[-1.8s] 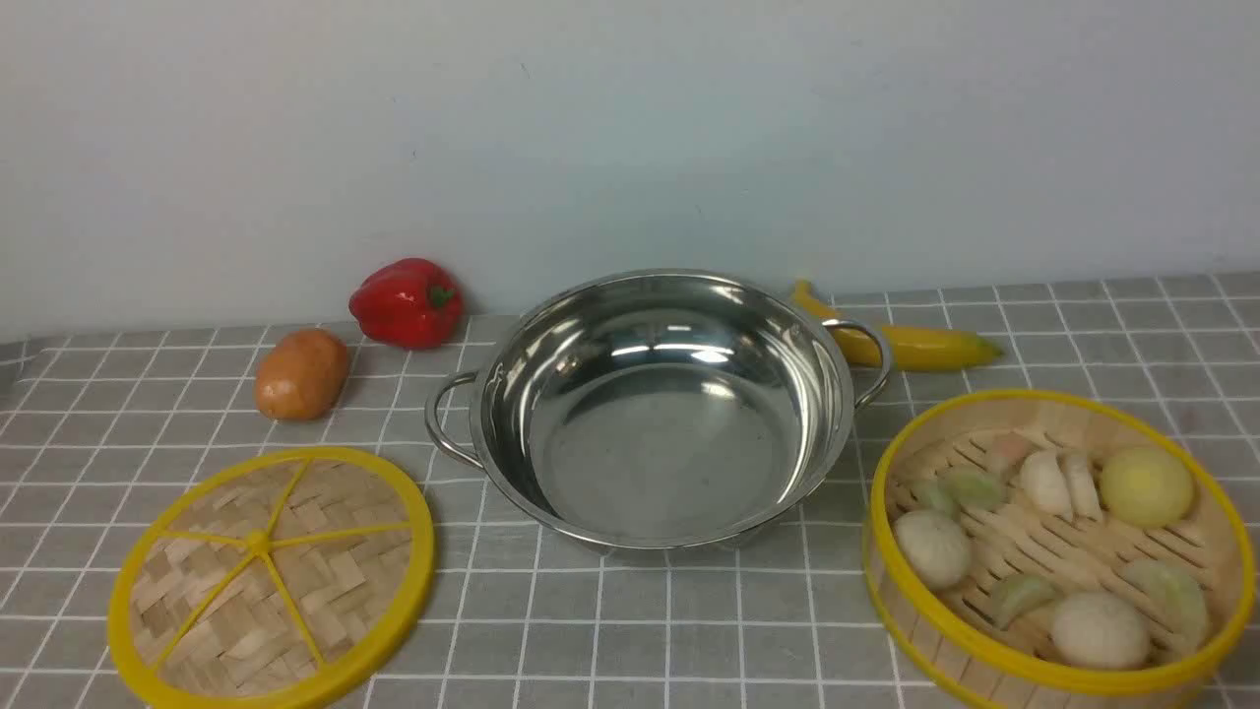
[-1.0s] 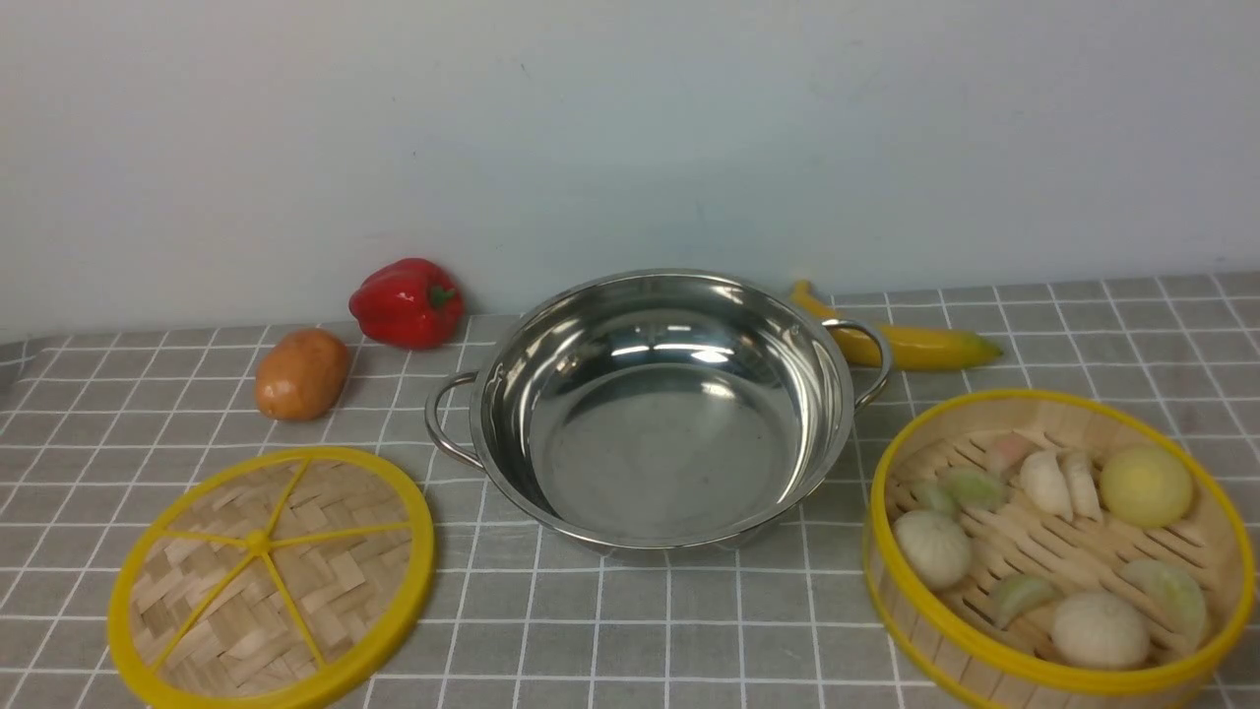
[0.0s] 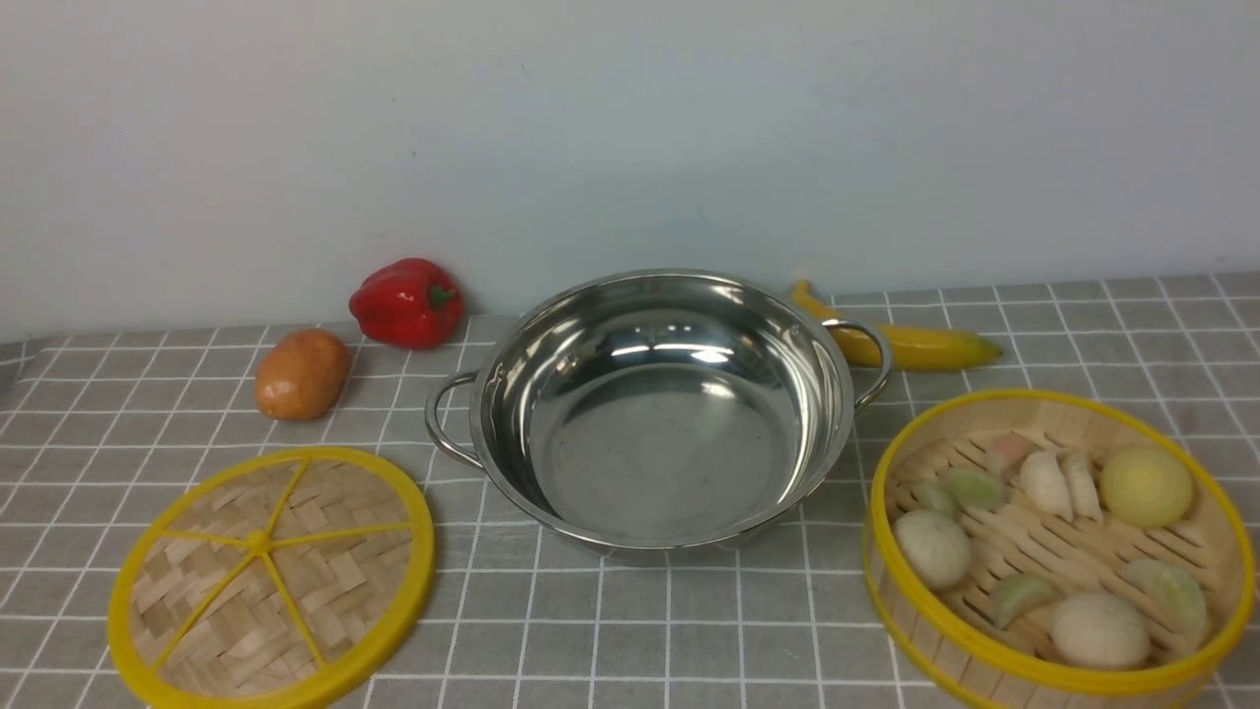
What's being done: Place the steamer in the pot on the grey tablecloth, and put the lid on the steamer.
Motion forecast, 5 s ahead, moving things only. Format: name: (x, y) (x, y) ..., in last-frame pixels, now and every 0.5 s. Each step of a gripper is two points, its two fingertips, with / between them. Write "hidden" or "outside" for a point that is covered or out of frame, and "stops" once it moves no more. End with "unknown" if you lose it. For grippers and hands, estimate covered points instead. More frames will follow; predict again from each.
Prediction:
yellow-rimmed bamboo steamer with dumplings: (1059, 555) (1059, 555) (1059, 555) (1059, 555) (1059, 555) (1059, 555) (1064, 557) (948, 477) (801, 376) (676, 332) (661, 367)
robot's left gripper: outside outside outside outside (117, 607)/(170, 606) (133, 630)/(184, 629) stops
robot's right gripper: outside outside outside outside outside (1250, 533)/outside (1214, 570)/(1246, 573) outside (1128, 382)/(1138, 381) (798, 277)/(805, 276) (797, 360)/(804, 359)

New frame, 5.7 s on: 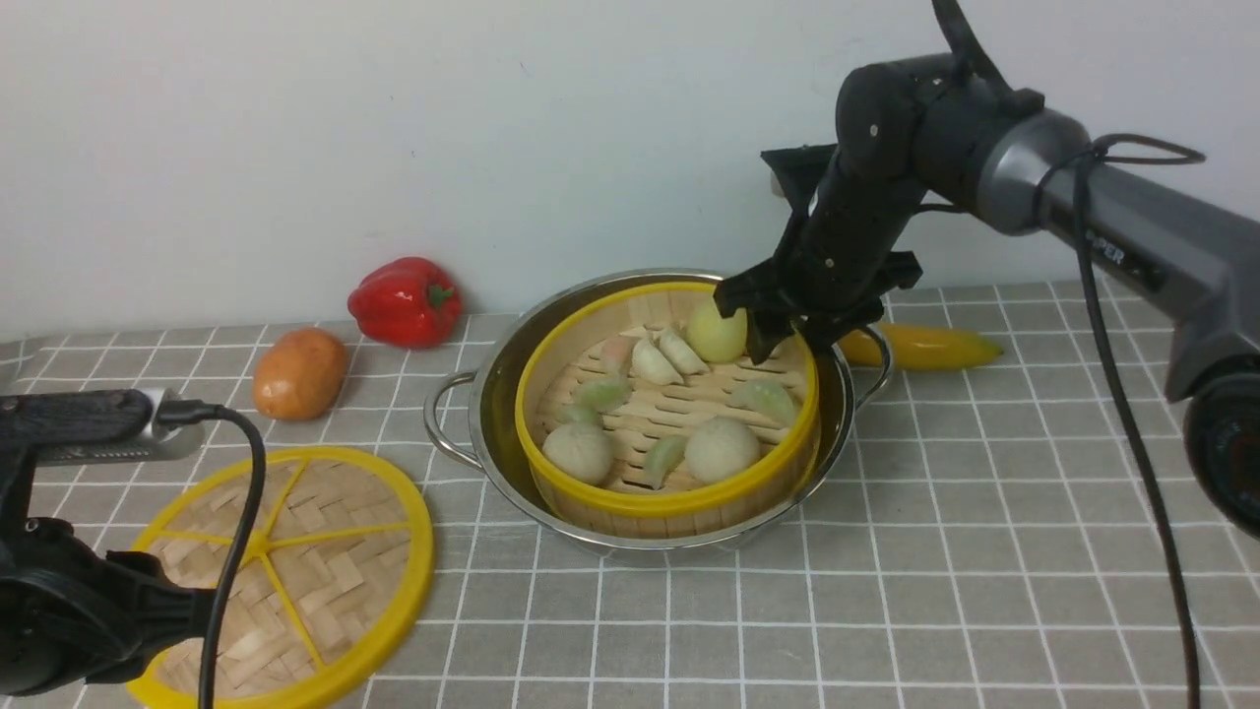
yellow-rimmed woven bamboo lid: (272, 579) (272, 579) (272, 579) (272, 579) (231, 521) (399, 351) (595, 362) (664, 390) stops
robot's left gripper: (133, 623)/(184, 622) (143, 533)/(192, 531) (226, 513)/(266, 509) (247, 530)/(286, 527) (244, 540)/(265, 540) (362, 248)/(383, 253) (639, 312)/(658, 321) (655, 337)/(673, 345) (657, 339)/(675, 346) (570, 134)/(657, 173) outside
robot's right gripper: (757, 353)/(810, 346) (809, 69)/(888, 55) outside outside outside outside outside outside outside outside outside

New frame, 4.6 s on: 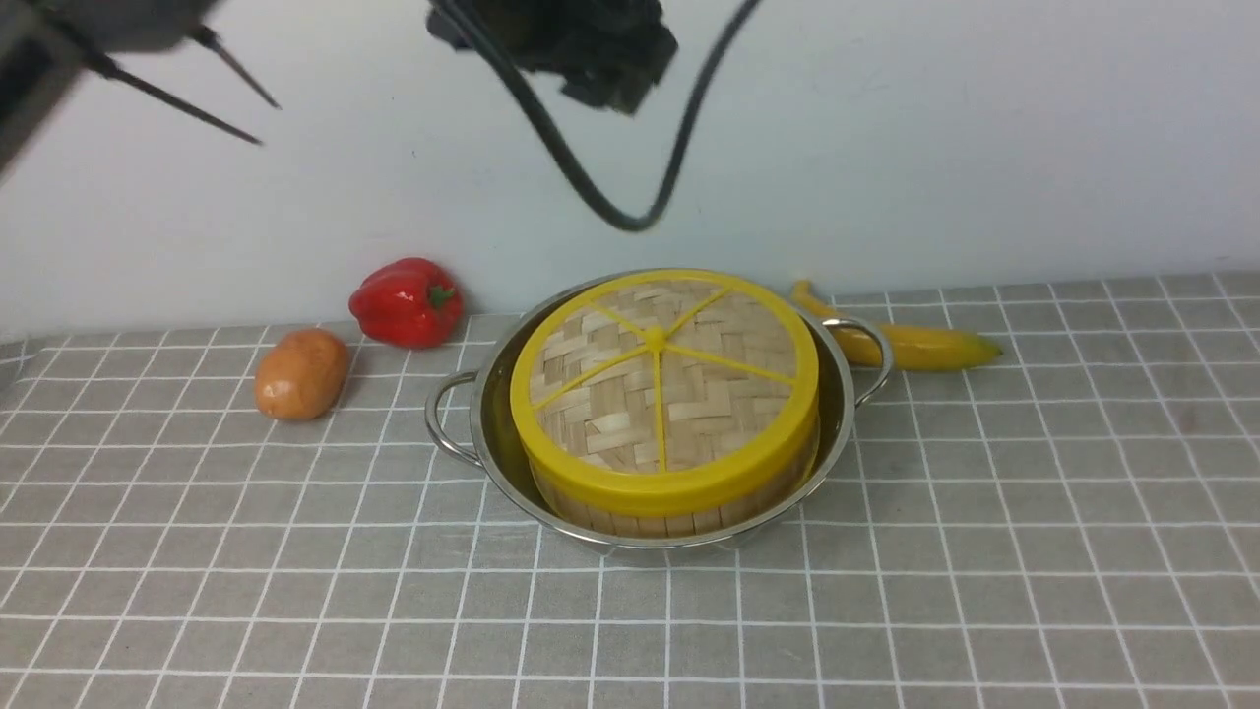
robot's left gripper: (536, 38)/(620, 75) outside (209, 404)/(209, 404) (163, 532)/(164, 533) outside outside outside outside stops

